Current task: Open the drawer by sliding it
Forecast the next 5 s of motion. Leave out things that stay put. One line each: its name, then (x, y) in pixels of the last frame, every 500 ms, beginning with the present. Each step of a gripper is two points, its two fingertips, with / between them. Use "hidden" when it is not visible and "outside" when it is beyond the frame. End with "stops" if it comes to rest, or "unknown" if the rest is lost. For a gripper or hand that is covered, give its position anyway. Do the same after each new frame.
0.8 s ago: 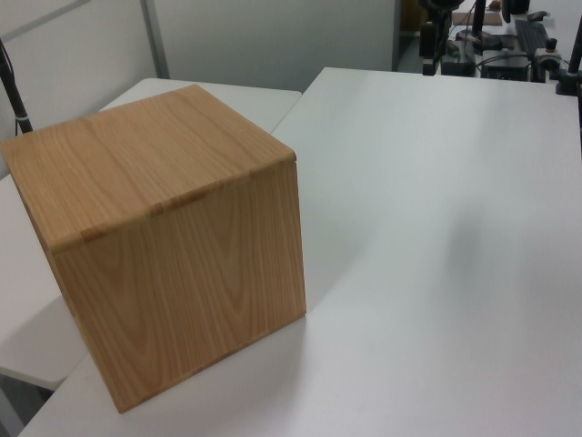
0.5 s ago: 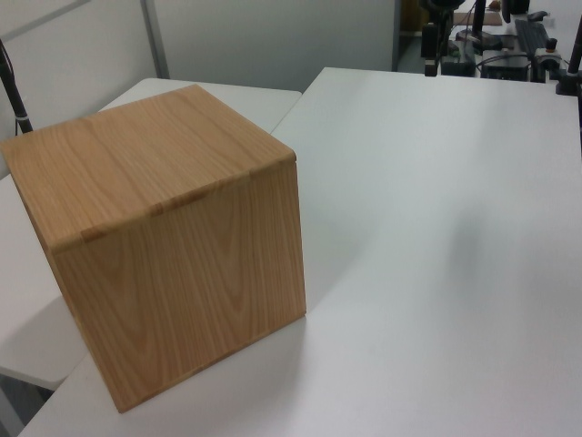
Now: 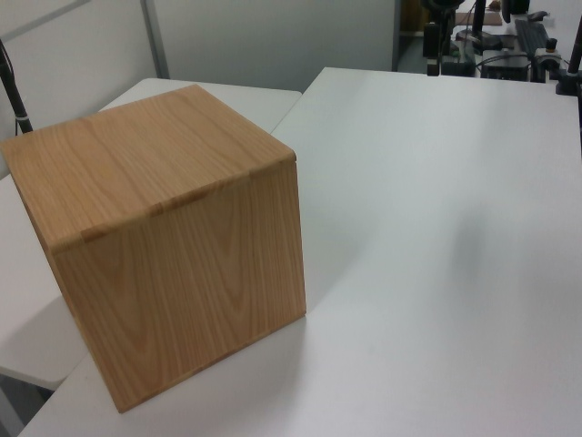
wooden drawer: (171, 184) (171, 184) (171, 184) (171, 184) (171, 184) (171, 184) (171, 184) (171, 184) (171, 184) (171, 184) (186, 179)
gripper: (443, 57)/(433, 76) (446, 56)/(436, 75) (399, 80)/(377, 92) (339, 112)/(307, 107) (303, 134)/(268, 118) (278, 145)/(249, 129) (264, 149)/(250, 141) (260, 150)/(252, 146) (260, 142)/(253, 139) (259, 148)/(253, 145) (262, 147)/(256, 144)

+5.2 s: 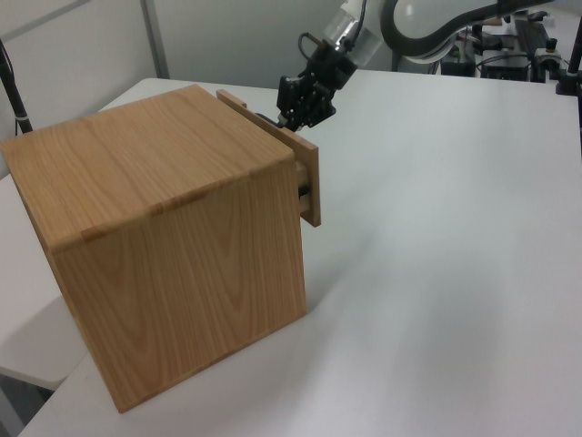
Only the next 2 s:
wooden drawer: (198, 175) (237, 162) (279, 149) (301, 142) (301, 142)
gripper: (278, 140)/(273, 137) (316, 127)/(311, 125) (352, 115)/(346, 113) (373, 106)/(360, 102) (410, 77)/(381, 72)

